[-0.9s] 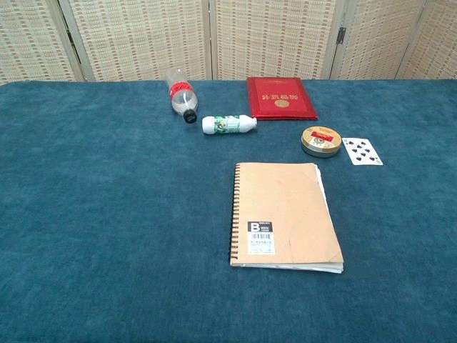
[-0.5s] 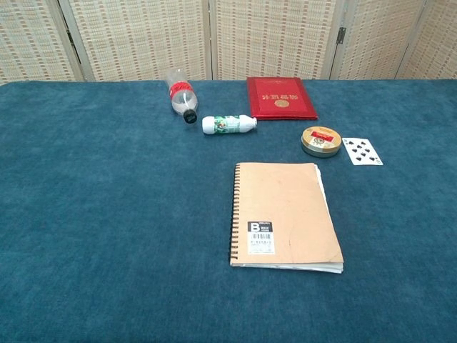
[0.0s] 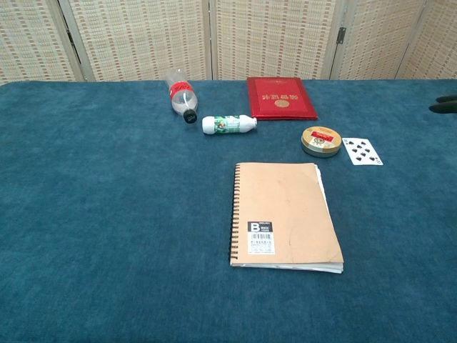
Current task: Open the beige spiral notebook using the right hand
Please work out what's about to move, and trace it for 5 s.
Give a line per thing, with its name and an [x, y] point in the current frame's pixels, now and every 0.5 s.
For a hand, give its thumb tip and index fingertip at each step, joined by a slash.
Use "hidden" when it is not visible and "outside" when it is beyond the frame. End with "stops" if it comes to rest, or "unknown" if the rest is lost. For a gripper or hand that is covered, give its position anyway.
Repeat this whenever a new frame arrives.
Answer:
beige spiral notebook: [283, 216] [283, 216] [283, 216] [283, 216] [283, 216] [280, 215] [266, 210] [254, 205] [231, 204] [205, 203] [205, 203]
silver and black robot hand: [456, 200]/[430, 109] [378, 227]/[341, 144] [359, 231]/[323, 154] [343, 232]/[309, 160] [331, 227]/[301, 161] [327, 226]/[298, 161] [309, 213]/[283, 145] [266, 192]/[232, 124] [200, 188]/[168, 124] [157, 185]/[128, 128] [162, 164]/[131, 100]

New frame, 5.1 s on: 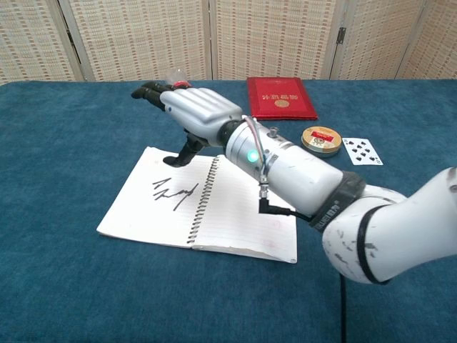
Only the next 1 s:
silver and black robot hand: [164, 160]/[131, 95] [321, 134]/[288, 58] outside

